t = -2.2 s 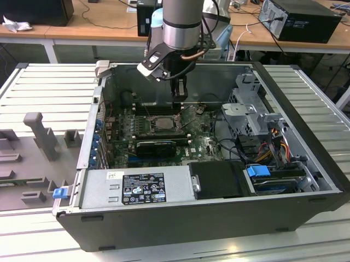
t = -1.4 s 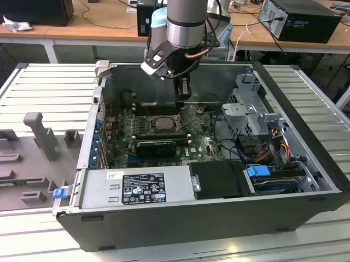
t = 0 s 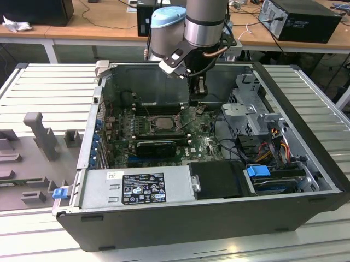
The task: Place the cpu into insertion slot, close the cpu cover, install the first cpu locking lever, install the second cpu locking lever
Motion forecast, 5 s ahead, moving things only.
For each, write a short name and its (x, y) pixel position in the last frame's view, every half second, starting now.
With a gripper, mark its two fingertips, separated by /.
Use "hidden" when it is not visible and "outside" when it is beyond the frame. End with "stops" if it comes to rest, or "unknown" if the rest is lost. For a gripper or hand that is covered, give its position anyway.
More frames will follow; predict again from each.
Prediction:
gripper: (193, 106)/(193, 106) (196, 106)/(196, 106) (199, 106)/(199, 106) (201, 106)/(201, 106) (204, 106)/(204, 106) (206, 106)/(206, 106) (209, 106)/(209, 106) (209, 107)/(209, 107) (209, 110)/(209, 109) stops

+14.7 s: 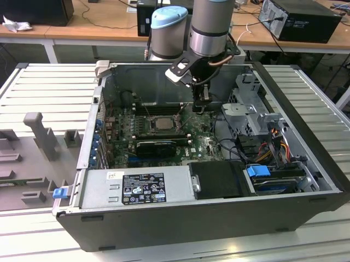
metal cpu socket cover: (185, 115) (183, 115) (182, 114) (180, 114) (177, 114) (172, 116) (165, 123) stops
gripper: (197, 112)/(197, 112) (195, 112)/(195, 112) (192, 112)/(192, 112) (190, 112)/(190, 112) (186, 112)/(186, 112) (179, 113)/(179, 113) (177, 117)/(177, 116) (171, 118)/(171, 118) (167, 118)/(167, 118) (162, 118)/(162, 118) (161, 118)/(161, 117)

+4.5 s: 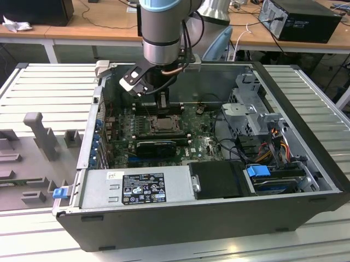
gripper: (162, 118)/(162, 118) (161, 118)/(161, 117) (161, 117)/(161, 117) (161, 117)/(161, 117) (161, 115)/(161, 115) (161, 113)/(161, 113) (161, 112)/(161, 111) (161, 110)/(161, 110) stops

